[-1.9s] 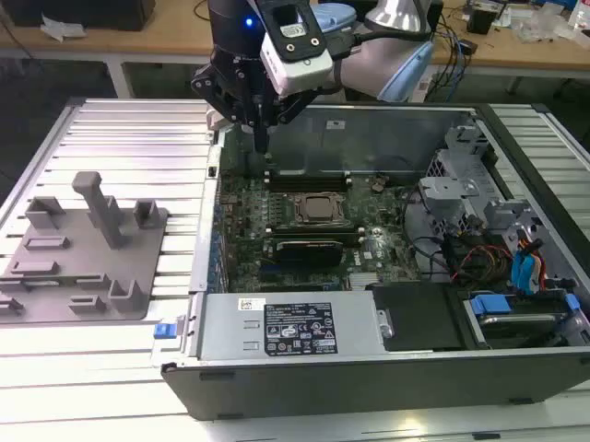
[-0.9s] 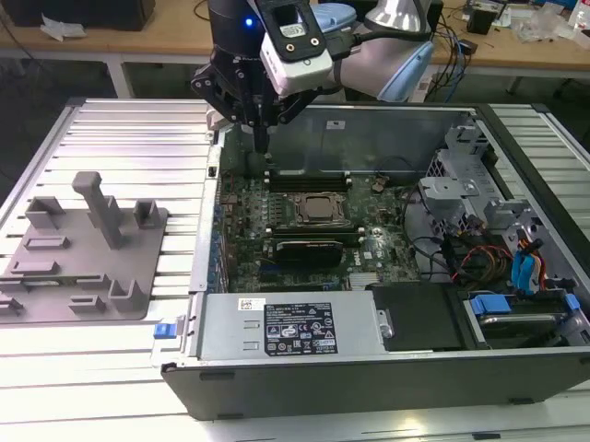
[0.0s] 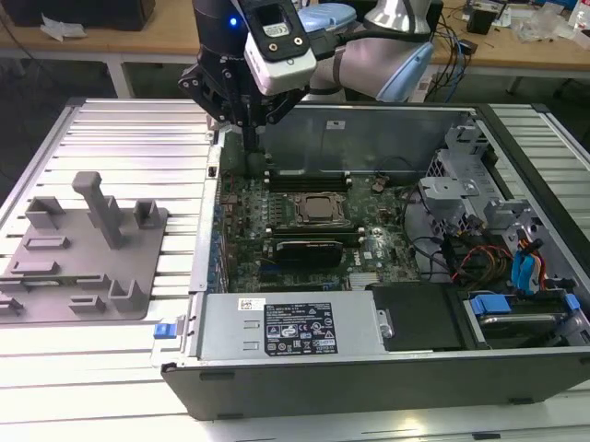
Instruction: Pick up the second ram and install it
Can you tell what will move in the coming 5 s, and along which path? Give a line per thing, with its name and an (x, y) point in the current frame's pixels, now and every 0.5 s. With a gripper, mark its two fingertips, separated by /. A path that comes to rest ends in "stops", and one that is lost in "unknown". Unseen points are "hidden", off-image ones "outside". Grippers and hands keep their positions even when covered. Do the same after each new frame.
gripper: (248, 163)/(248, 163) (240, 164)/(240, 164) (227, 164)/(227, 164) (218, 164)/(218, 164) (209, 164)/(209, 164) (200, 164)/(200, 164) (189, 165)/(189, 165) (178, 165)/(178, 165) (162, 166)/(162, 166) (149, 166)/(149, 166) (135, 166)/(135, 166)

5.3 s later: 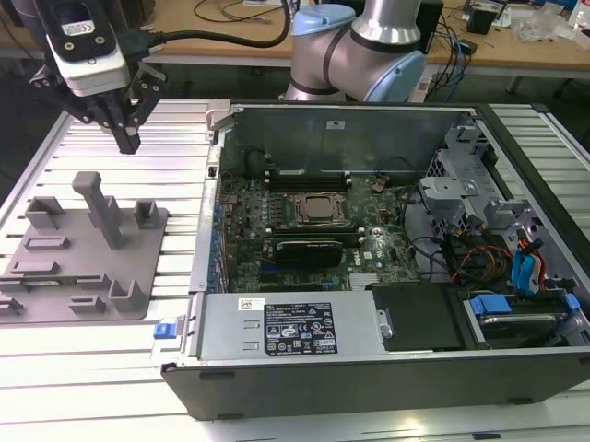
gripper: (127, 167)/(127, 167) (115, 167)/(115, 167) (104, 167)/(104, 167) (92, 167)/(92, 167) (79, 167)/(79, 167) (68, 168)/(68, 168) (55, 168)/(55, 168) (47, 168)/(47, 168) (35, 168)/(35, 168) (23, 170)/(23, 170) (19, 176)/(19, 176)

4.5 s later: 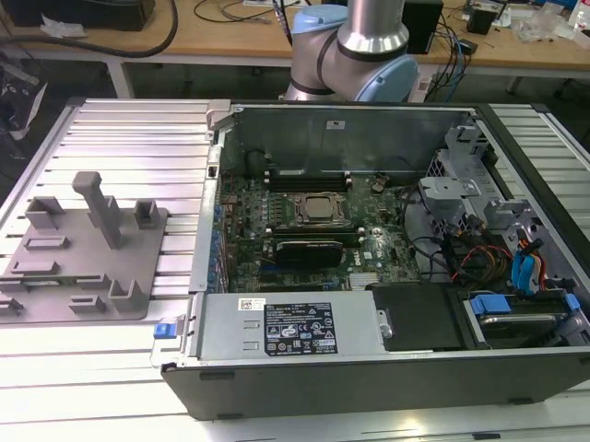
gripper: (23, 170)/(23, 170) (19, 176)/(19, 176) (18, 181)/(18, 181) (16, 183)/(16, 183) (14, 188)/(14, 188) (13, 194)/(13, 194) (13, 202)/(13, 202) (12, 211)/(12, 211) (12, 221)/(12, 221) (12, 227)/(12, 227) (13, 227)/(13, 227)

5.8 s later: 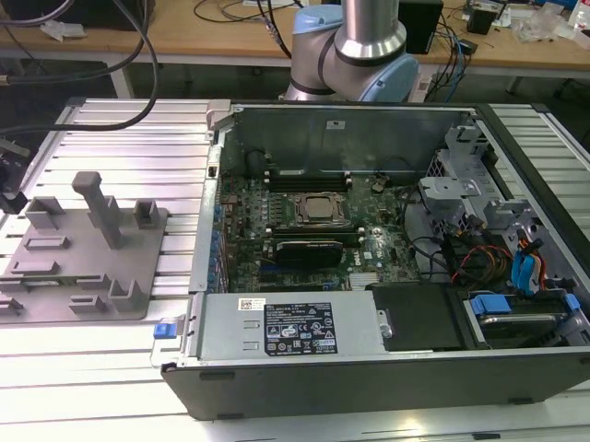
gripper: (13, 227)/(13, 227) (13, 227)/(13, 227) (13, 227)/(13, 227) (13, 229)/(13, 229) (13, 230)/(13, 230) (12, 231)/(12, 231) (12, 233)/(12, 233) (12, 234)/(12, 234) (12, 237)/(12, 237) (12, 239)/(12, 239) (12, 241)/(12, 241)

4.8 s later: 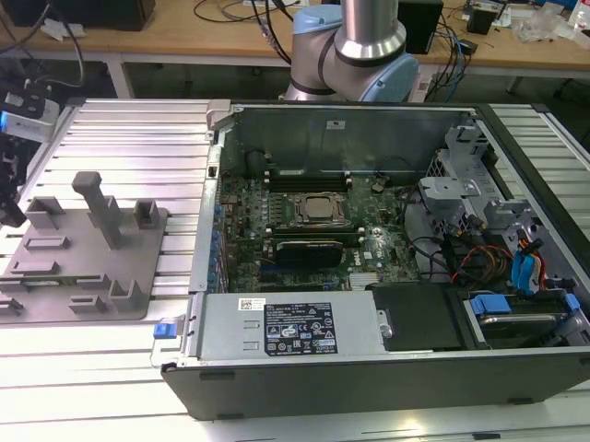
gripper: (12, 240)/(12, 240) (12, 242)/(12, 242) (13, 244)/(13, 244) (15, 247)/(15, 247) (16, 252)/(16, 252) (20, 256)/(20, 256) (26, 260)/(26, 260) (31, 264)/(31, 264) (35, 269)/(35, 269) (34, 273)/(34, 273) (32, 280)/(32, 280)

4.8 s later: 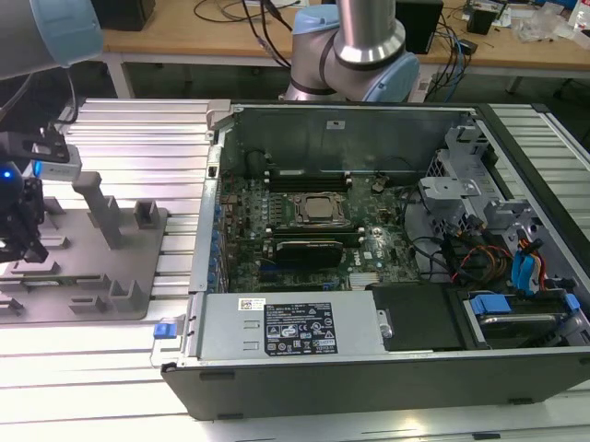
gripper: (33, 276)/(33, 276) (32, 285)/(32, 285) (32, 285)/(32, 285) (36, 277)/(28, 293) (36, 278)/(29, 295) (37, 282)/(31, 298) (38, 288)/(33, 304) stops

